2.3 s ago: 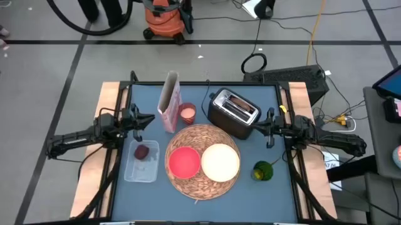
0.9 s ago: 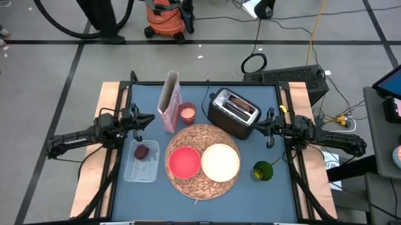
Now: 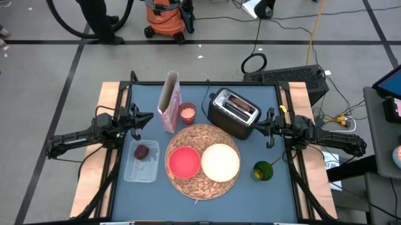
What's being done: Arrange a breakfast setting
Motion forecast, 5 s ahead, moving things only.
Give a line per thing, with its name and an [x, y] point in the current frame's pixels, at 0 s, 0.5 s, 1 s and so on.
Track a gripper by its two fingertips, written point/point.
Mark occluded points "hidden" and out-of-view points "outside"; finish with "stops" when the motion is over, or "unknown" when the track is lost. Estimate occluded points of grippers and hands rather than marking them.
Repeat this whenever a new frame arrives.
robot's left gripper: [154, 114]/[154, 116] [153, 112]/[154, 116] [153, 110]/[154, 118] [148, 105]/[148, 113] [145, 102]/[146, 112] [151, 107]/[152, 117] [156, 111]/[161, 122] [160, 115]/[165, 126] [159, 114]/[165, 125] [159, 114]/[166, 129] [161, 114]/[169, 127]

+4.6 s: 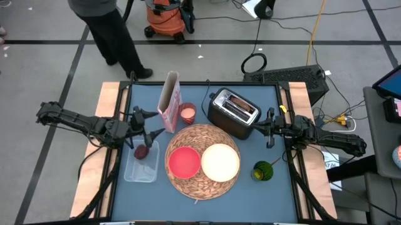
pink cereal box: [170, 102] [170, 102] [170, 102] [172, 102] [171, 102] [171, 101] [171, 101] [171, 100] [172, 100] [168, 95] [163, 87]
robot's left gripper: [159, 113]/[166, 128] [161, 113]/[170, 126] [164, 113]/[175, 125] [163, 113]/[175, 123] [165, 113]/[176, 123] [161, 110]/[173, 118] [162, 109]/[169, 114] [165, 110]/[167, 112] [166, 111]/[166, 111] [163, 106]/[163, 106] [158, 99]/[158, 99]

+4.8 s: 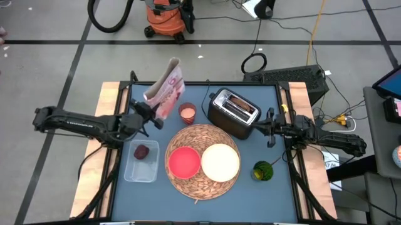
pink cereal box: [165, 91] [160, 81] [164, 82] [169, 83] [175, 87] [179, 88] stops
robot's left gripper: [159, 102]/[159, 102] [157, 95]/[157, 95] [159, 95]/[160, 95] [166, 99]/[166, 99] [173, 103]/[173, 103] [176, 104]/[176, 104] [175, 105]/[175, 105] stops
robot's right gripper: [251, 125]/[251, 125] [257, 121]/[256, 118] [263, 118]/[261, 108] [263, 115]/[260, 105] [247, 113]/[247, 103] [238, 114]/[238, 104] [218, 116]/[218, 105] [207, 118]/[206, 107] [202, 120]/[200, 108] [195, 124]/[193, 111] [193, 123]/[192, 112]

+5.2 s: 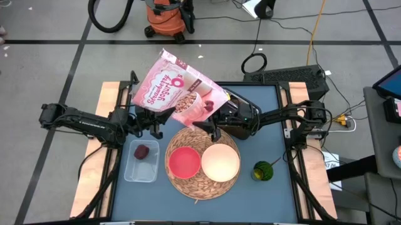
pink cereal box: [180, 91] [179, 93] [183, 97] [201, 105] [219, 114] [225, 125] [220, 131] [217, 135] [216, 137] [215, 140] [212, 142]
robot's left gripper: [176, 107]/[176, 108] [176, 107]/[176, 109] [177, 107]/[177, 114] [181, 112]/[182, 119] [183, 119]/[185, 126] stops
robot's right gripper: [193, 122]/[192, 113] [193, 122]/[192, 113] [197, 123]/[195, 115] [220, 124]/[218, 115] [239, 132]/[236, 124] [240, 141]/[236, 134] [242, 146]/[237, 139] [241, 147]/[237, 140] [243, 150]/[238, 143] [243, 149]/[239, 142] [241, 155]/[236, 148]

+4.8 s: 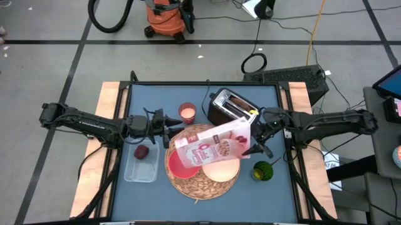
pink cereal box: [214, 143] [210, 141] [208, 140] [207, 140] [206, 140] [205, 141] [203, 141] stops
robot's left gripper: [183, 122]/[184, 128] [183, 122]/[184, 128] [183, 122]/[184, 128] [183, 122]/[184, 128] [182, 123]/[184, 130] [178, 127]/[180, 133] [175, 128]/[177, 134] [175, 128]/[177, 134] [175, 128]/[177, 134] [174, 129]/[176, 135] [167, 137]/[167, 144]
robot's right gripper: [242, 154]/[237, 147] [241, 153]/[237, 146] [236, 151]/[232, 144] [236, 149]/[232, 142] [235, 151]/[231, 144] [235, 150]/[231, 143] [233, 150]/[229, 143] [232, 150]/[228, 143] stops

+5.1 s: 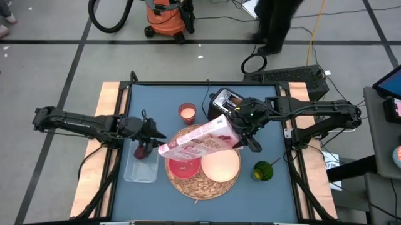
robot's left gripper: [166, 138]/[167, 145] [170, 140]/[169, 147] [172, 142]/[170, 149] [173, 138]/[172, 144] [176, 145]/[176, 145] [175, 152]/[175, 152] [175, 153]/[175, 153] [175, 151]/[175, 151] [175, 149]/[175, 149] stops

